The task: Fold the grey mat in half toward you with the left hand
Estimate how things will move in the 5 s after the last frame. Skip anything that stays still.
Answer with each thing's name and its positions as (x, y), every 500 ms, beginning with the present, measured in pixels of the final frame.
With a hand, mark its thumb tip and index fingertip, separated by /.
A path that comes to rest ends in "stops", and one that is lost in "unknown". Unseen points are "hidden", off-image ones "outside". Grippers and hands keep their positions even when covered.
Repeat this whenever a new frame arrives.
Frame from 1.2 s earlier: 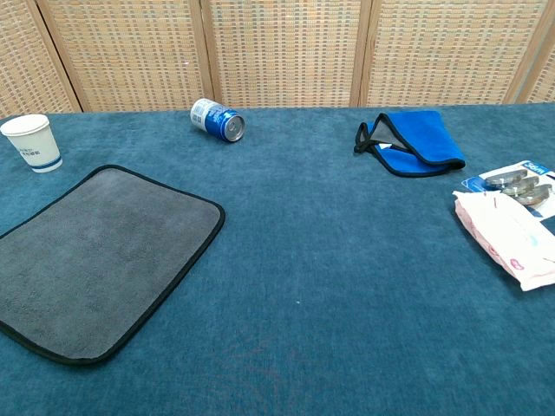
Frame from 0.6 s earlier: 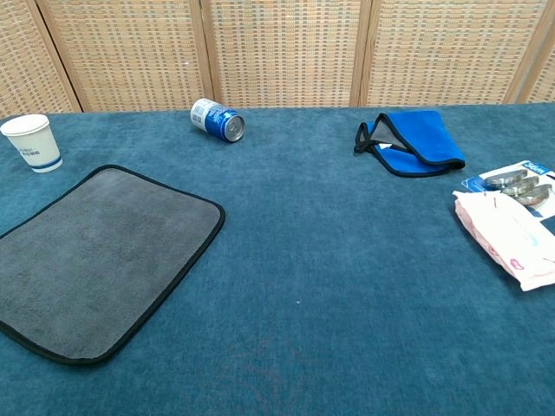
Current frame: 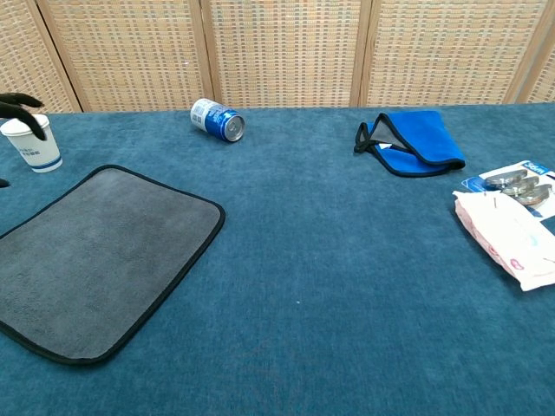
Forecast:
grey and green mat: (92, 258) (92, 258) (92, 258) (92, 258) (92, 258) (92, 258) (92, 258) (91, 258) (90, 257) (85, 259) (67, 279)
left robot hand: (9, 184)/(44, 140) (87, 182)/(112, 158) (126, 188)/(146, 168) (151, 191)/(168, 174) (157, 198)/(171, 183) (155, 200)/(164, 189) (153, 197)/(158, 187) (150, 192)/(154, 185) (141, 192)/(145, 185) (107, 205)/(111, 197) (59, 237)/(67, 228)

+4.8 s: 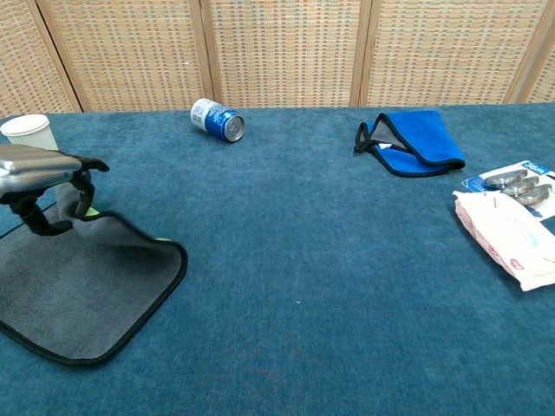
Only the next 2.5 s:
grey and green mat: (69, 274) (62, 286) (59, 288) (58, 288) (56, 289) (54, 292)
left robot hand: (71, 225)/(78, 216) (41, 254)/(49, 245) (23, 277)/(33, 268) (13, 293)/(24, 284) (7, 302)/(18, 291) outside

